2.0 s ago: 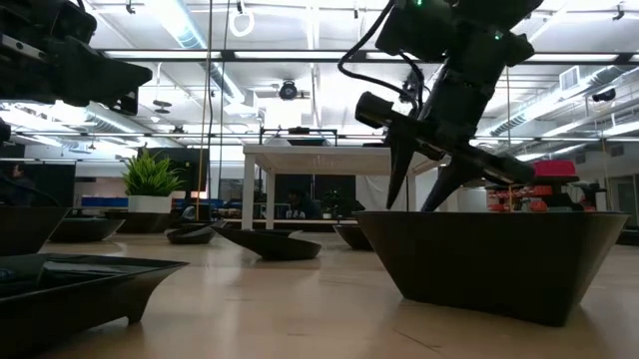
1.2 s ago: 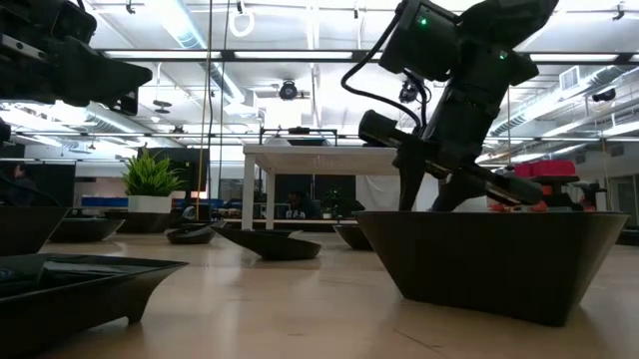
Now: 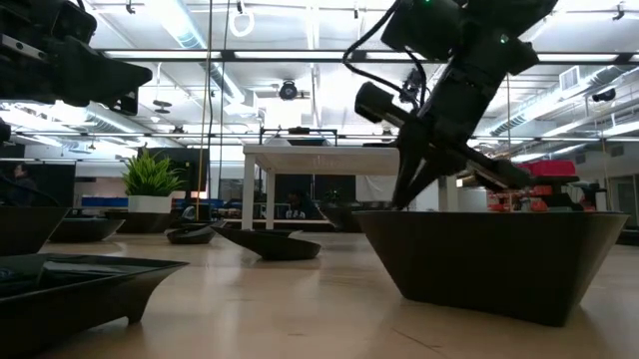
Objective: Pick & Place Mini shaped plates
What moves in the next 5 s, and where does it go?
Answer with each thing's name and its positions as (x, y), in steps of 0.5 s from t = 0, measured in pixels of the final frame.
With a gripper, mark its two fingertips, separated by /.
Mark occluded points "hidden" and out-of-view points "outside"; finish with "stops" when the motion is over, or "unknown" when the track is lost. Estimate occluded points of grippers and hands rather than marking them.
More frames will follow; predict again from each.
small shallow black dish: (354, 217) (307, 124) (282, 54) (304, 67) (310, 87) (301, 100) (295, 117) (297, 139) (296, 143) hidden hidden
robot's right gripper: (394, 211)/(394, 211) (334, 129)/(335, 130) (301, 59)/(302, 59) (318, 73)/(318, 73) (330, 90)/(330, 90) (312, 93)/(312, 93) (304, 129)/(304, 129) (310, 140)/(310, 140) (307, 138)/(310, 140) (305, 135)/(311, 141) (304, 115)/(311, 123)

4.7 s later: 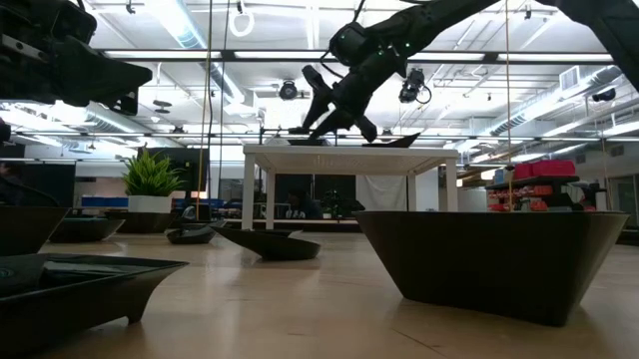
robot's right gripper: (302, 130)/(309, 137) (303, 104)/(310, 113) (309, 76)/(316, 87) (314, 66)/(320, 79) (351, 39)/(359, 64) (496, 77)/(496, 107) (521, 98)/(520, 123) (534, 153)/(529, 171) (511, 206)/(508, 215) (498, 215)/(496, 225) (503, 215)/(501, 223)

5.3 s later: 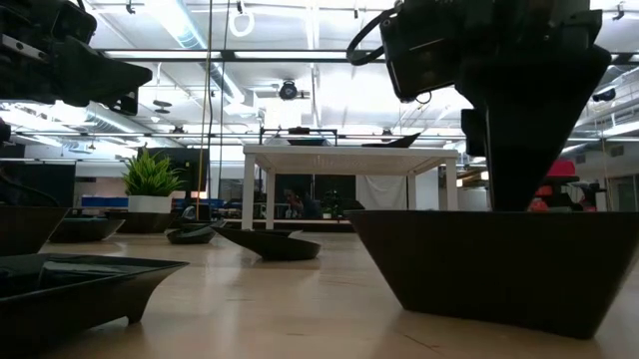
deep angular black bowl: (499, 267) (470, 257) (424, 238) (388, 202) (360, 167) (350, 169) (340, 171) (394, 225) (423, 246) (428, 248) (428, 248)
robot's right gripper: (507, 217)/(506, 220) (504, 218)/(503, 218) (443, 179)/(443, 179) (442, 168)/(442, 168) (401, 118)/(401, 118) (376, 99)/(376, 99) (351, 101)/(351, 101) (428, 186)/(428, 186) (465, 207)/(466, 209) (462, 198)/(472, 217) (459, 219)/(470, 236)

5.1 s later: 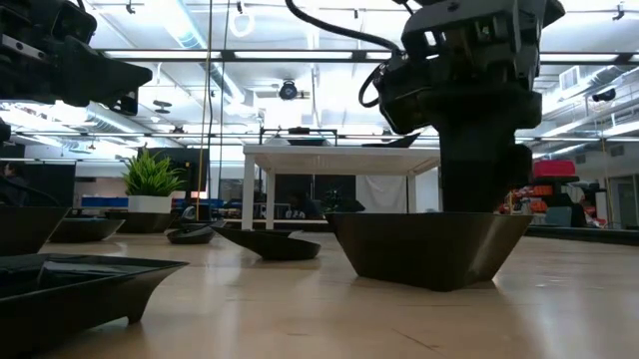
deep angular black bowl: (428, 248) (428, 248) (422, 247) (381, 180) (331, 86) (331, 65) (359, 98) (370, 113) (370, 118) (372, 121) (377, 126)
robot's right gripper: (457, 219)/(467, 236) (452, 223)/(462, 236) (456, 227)/(459, 231) (423, 188)/(423, 189) (355, 83)/(355, 84) (358, 71)/(358, 71) (381, 99)/(381, 99) (396, 115)/(396, 115) (390, 119)/(390, 119) (392, 121)/(392, 121) (397, 125)/(397, 125)

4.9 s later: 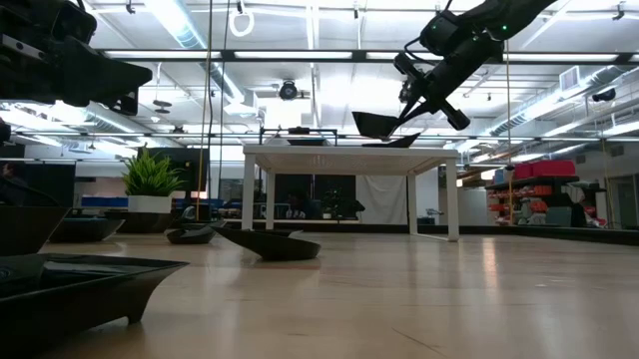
deep angular black bowl: (376, 125) (381, 134) (382, 140) (381, 147) stops
robot's right gripper: (396, 124)/(396, 124) (400, 132)/(400, 132) (399, 132)/(401, 134) (393, 121)/(401, 130) (374, 83)/(380, 93) (375, 110)/(375, 110) (380, 134)/(380, 134) (383, 139)/(383, 139) (379, 128)/(379, 128) (358, 68)/(358, 68) (369, 36)/(369, 36)

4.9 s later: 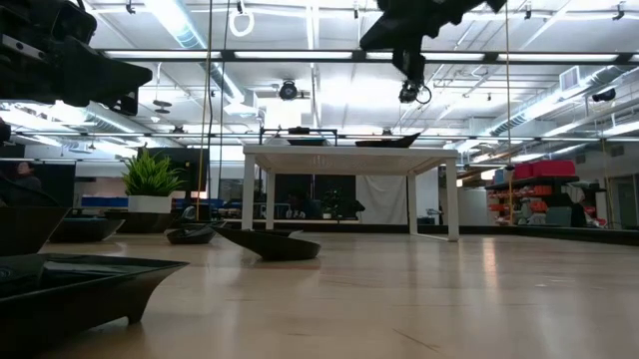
robot's left gripper: (148, 74)/(148, 74) (148, 74)/(148, 74) (148, 74)/(148, 74) (148, 74)/(148, 74) (148, 74)/(148, 74) (148, 74)/(148, 74) (148, 74)/(148, 74) (148, 74)/(148, 74) (149, 67)/(148, 66) outside outside
robot's right gripper: (363, 46)/(363, 46) (415, 42)/(415, 42) (454, 45)/(454, 45) (503, 17)/(503, 17) outside outside stops

